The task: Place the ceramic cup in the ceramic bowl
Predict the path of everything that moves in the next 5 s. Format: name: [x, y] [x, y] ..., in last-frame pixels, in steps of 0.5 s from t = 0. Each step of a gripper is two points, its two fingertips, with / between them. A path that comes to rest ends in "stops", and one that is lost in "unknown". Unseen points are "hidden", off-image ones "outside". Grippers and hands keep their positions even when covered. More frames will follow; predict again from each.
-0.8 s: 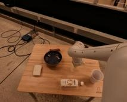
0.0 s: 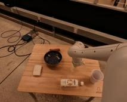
white cup: [97, 76] [97, 76] [97, 76] [97, 76] [97, 76] [97, 76] [97, 76] [97, 76] [97, 75] [98, 70] [91, 63]
robot's right gripper: [73, 72]/[84, 66] [73, 72]/[84, 66] [73, 72]/[84, 66] [73, 71]/[84, 65] [77, 69]/[89, 64] [80, 71]/[94, 68] [84, 74]/[99, 74] [84, 75]/[97, 75] [89, 75]/[94, 75] [92, 71]/[92, 71] [85, 65]/[86, 65]

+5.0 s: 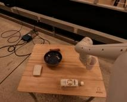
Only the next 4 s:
white cup: [91, 63] [81, 56] [68, 54] [59, 55] [53, 55] [52, 54] [53, 54] [53, 55] [54, 55]
robot's right gripper: [85, 65]/[86, 65] [77, 60]/[77, 59] [65, 58]/[65, 58] [56, 59]/[57, 59] [51, 60]/[52, 59] [50, 59]/[50, 57] [50, 62]/[53, 55] [50, 65]/[54, 54] [50, 65]/[54, 54]

